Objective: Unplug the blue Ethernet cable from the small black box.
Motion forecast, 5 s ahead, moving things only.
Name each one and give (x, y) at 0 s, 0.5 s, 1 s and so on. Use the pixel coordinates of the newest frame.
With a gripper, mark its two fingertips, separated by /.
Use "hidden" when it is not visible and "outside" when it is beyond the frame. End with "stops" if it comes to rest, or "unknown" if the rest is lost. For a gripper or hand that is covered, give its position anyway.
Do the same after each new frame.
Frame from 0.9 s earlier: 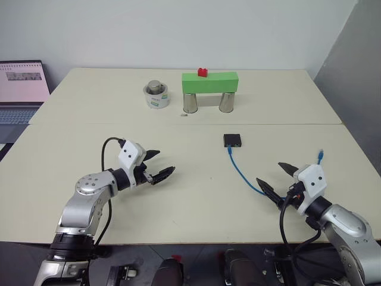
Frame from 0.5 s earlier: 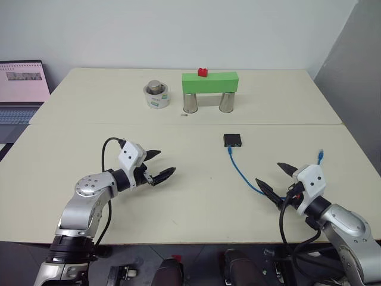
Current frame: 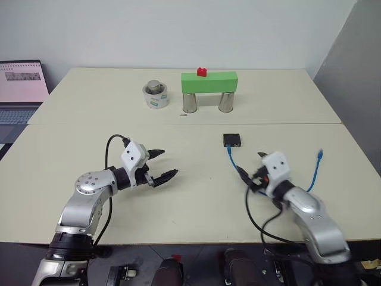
small black box: (232, 141) (232, 141) (233, 139) (211, 153) (189, 161) (185, 161) (187, 164) (193, 165) (196, 165) (197, 166) (197, 170)
blue Ethernet cable: (277, 178) (277, 178) (281, 179) (277, 179) (268, 175) (264, 173) (265, 172) (268, 174) (269, 175) stops
left gripper: (165, 151)/(178, 170) (168, 148)/(180, 169) (170, 149)/(182, 166) (178, 156)/(185, 170) (187, 161)/(190, 173) (190, 164)/(193, 172) (193, 167)/(193, 172) (199, 170)/(199, 174) (202, 170)/(202, 175) (203, 171)/(203, 175) (203, 175)/(203, 179)
right gripper: (236, 166)/(258, 153) (227, 155)/(241, 152) (232, 151)/(238, 150) (223, 162)/(224, 159) (210, 167)/(209, 163) (205, 168)/(205, 161) (206, 173)/(207, 160) (206, 173)/(212, 157) (206, 179)/(212, 161) (206, 179)/(210, 168) (206, 180)/(208, 174)

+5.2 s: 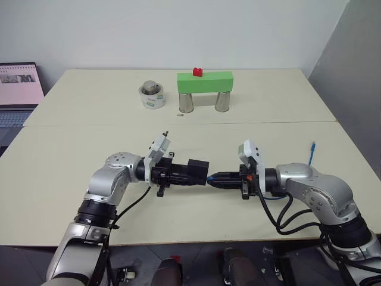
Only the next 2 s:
small black box: (198, 172) (188, 174) (182, 163) (169, 139) (155, 135)
blue Ethernet cable: (269, 179) (273, 181) (294, 172) (296, 172) (300, 173)
left gripper: (203, 178)/(202, 182) (192, 179)/(190, 183) (187, 166)/(187, 170) (172, 140)/(174, 144) (157, 133)/(161, 135)
right gripper: (207, 181)/(208, 177) (219, 185)/(221, 181) (245, 152)/(249, 147) (226, 161)/(236, 146) (204, 165)/(213, 147)

